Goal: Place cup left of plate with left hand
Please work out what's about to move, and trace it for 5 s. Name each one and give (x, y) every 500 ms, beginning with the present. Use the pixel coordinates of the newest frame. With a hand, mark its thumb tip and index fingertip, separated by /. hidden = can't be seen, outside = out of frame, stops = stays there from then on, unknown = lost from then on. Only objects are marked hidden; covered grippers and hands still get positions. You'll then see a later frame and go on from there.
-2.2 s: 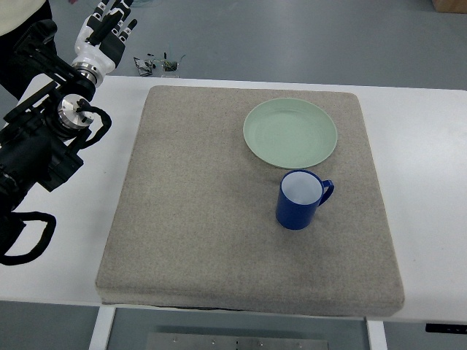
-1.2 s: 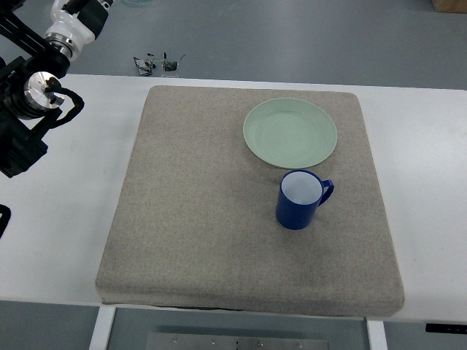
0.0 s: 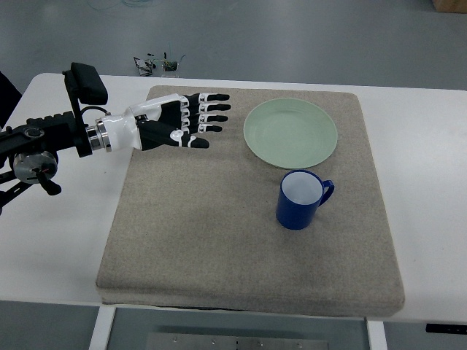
blue mug with white interior: (301, 199) (301, 199) (301, 199) (301, 199) (301, 199) (301, 199) (302, 199) (304, 197) (306, 193) (306, 189) (307, 178)
black and white robot hand: (209, 144)/(229, 97) (231, 183)/(255, 134) (252, 196)/(276, 148) (272, 205)/(294, 157) (289, 211)/(311, 163) (300, 215)/(320, 165) (303, 220)/(324, 172) (308, 216)/(323, 176) (311, 211)/(321, 174) (312, 206)/(321, 170) (314, 194)/(320, 157)

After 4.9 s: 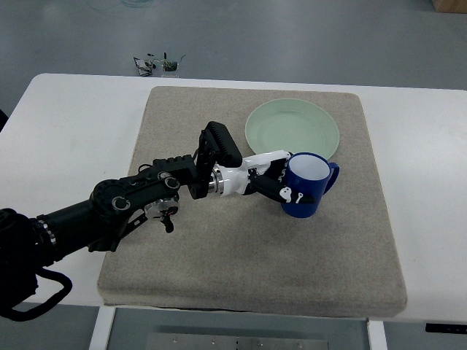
blue mug with white interior: (307, 184) (303, 147) (242, 122) (181, 97) (161, 97) (161, 104) (167, 107) (167, 110) (168, 114) stops
black and white robot hand: (314, 201)/(322, 164) (313, 161)/(311, 124) (254, 134)/(246, 101) (196, 108)/(181, 77) (178, 107)/(160, 77) (178, 113)/(158, 85) (183, 116)/(165, 87) (184, 120)/(166, 91) (186, 122)/(172, 83) (175, 91)/(158, 57) (161, 53)/(141, 29)

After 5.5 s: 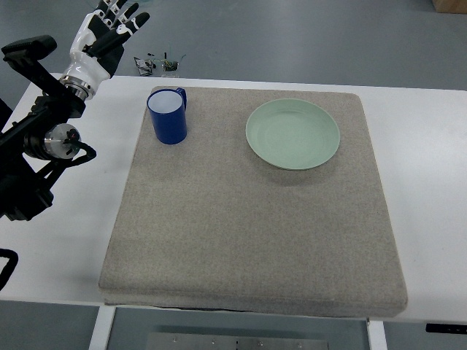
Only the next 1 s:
black and white robot hand: (148, 15)/(124, 0) (109, 10)/(115, 0) (109, 15)/(118, 0)

